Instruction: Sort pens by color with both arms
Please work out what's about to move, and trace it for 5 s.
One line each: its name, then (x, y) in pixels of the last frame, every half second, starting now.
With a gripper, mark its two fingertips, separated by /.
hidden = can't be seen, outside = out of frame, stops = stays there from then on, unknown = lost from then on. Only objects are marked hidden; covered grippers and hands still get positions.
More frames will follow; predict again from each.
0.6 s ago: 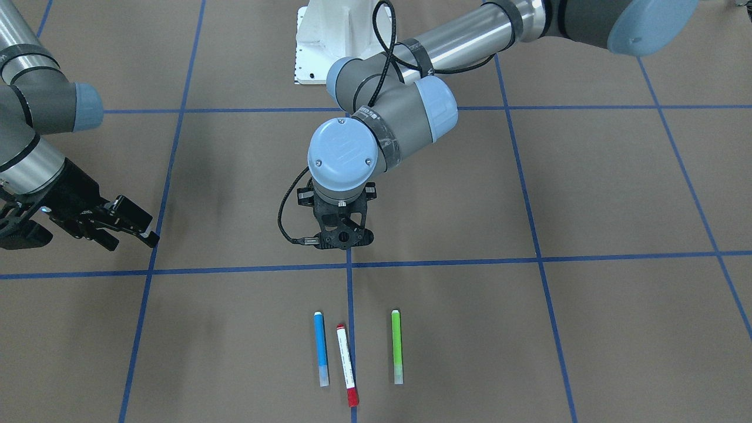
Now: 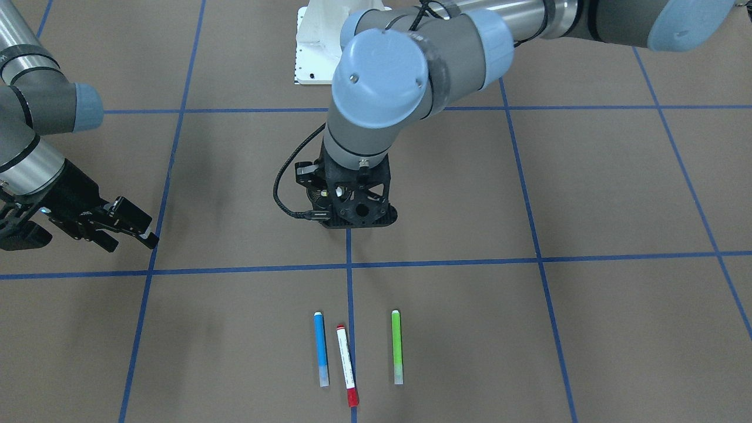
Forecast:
yellow pen: hidden hidden hidden (455, 367) (441, 363) (427, 358) stops
robot's left gripper: (351, 190)/(340, 190) (425, 225)/(414, 225) (485, 306)/(476, 308) (468, 346)/(460, 349) (470, 343)/(457, 348) (466, 283)/(426, 283) (555, 223)/(510, 217) (690, 193)/(642, 183) (711, 170)/(666, 161) stops
robot's right gripper: (155, 246)/(118, 249) (153, 249)/(115, 252) (151, 251)/(113, 254) (147, 254)/(109, 256) (147, 254)/(108, 256) (141, 254)/(102, 255) (71, 257)/(29, 259) outside outside outside outside

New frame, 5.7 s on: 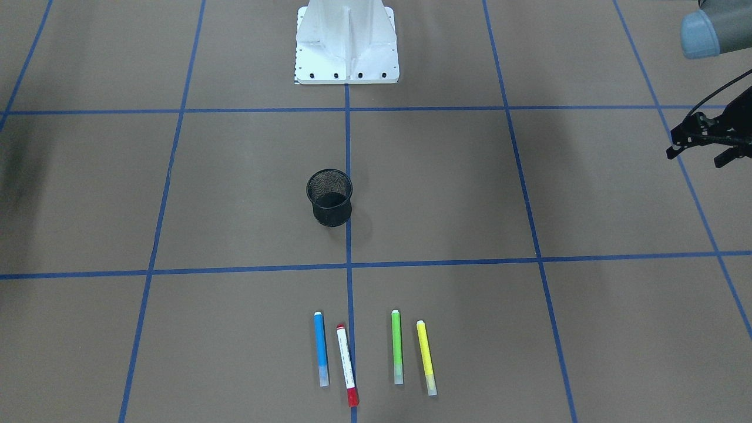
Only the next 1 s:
robot's left gripper: (737, 168)/(691, 158) outside/(739, 162) outside/(742, 168)

